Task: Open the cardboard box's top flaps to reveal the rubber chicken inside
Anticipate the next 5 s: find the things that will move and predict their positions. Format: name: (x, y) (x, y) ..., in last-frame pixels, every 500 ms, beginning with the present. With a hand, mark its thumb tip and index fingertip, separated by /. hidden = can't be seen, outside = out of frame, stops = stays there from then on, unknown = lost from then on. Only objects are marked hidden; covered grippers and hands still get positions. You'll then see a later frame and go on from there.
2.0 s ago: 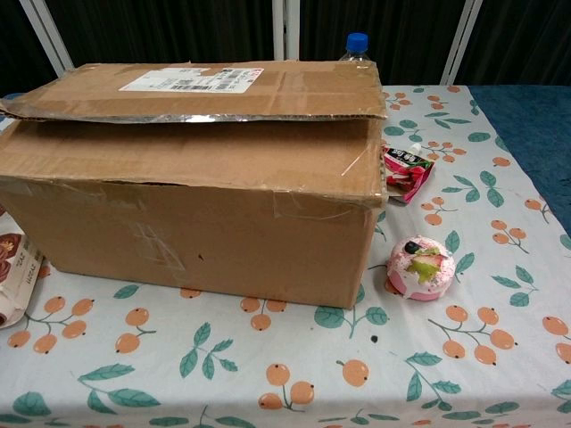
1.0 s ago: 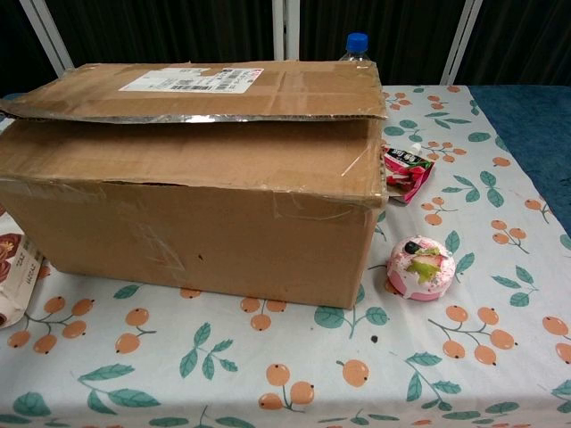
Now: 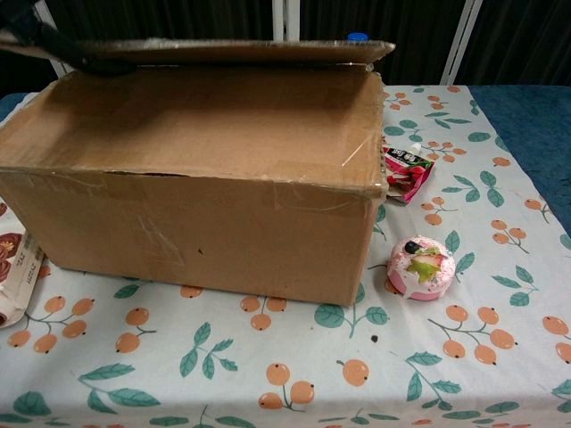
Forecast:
large cardboard box: (194, 168) (194, 158) (192, 174) (192, 178) (192, 174) (194, 149) (191, 184) (188, 228) (188, 212) stops
left robot hand: (135, 67)/(138, 0) outside outside (162, 53)/(193, 61) (161, 52)/(194, 51) outside outside outside outside outside outside

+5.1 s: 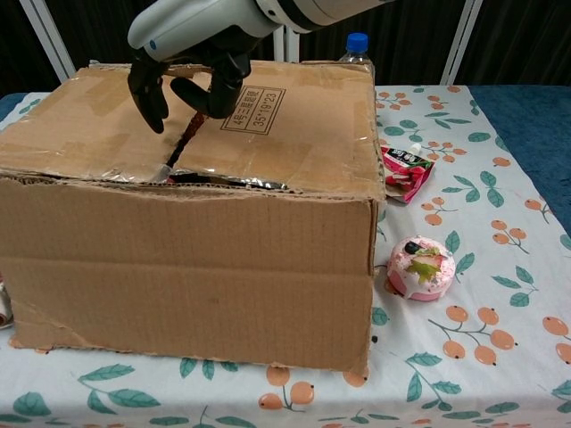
large cardboard box: (188, 212) (188, 209) (190, 202) (199, 200) (214, 199) (200, 211) (200, 211) (200, 211) (200, 211) (196, 210) (178, 205)
right robot hand: (173, 84)/(159, 131) (182, 78)/(178, 115) (259, 0)/(250, 12) outside outside outside (378, 67)/(300, 4) (243, 137)/(121, 26) (205, 152)/(95, 49) (146, 139)/(50, 47) (38, 18)/(0, 0)

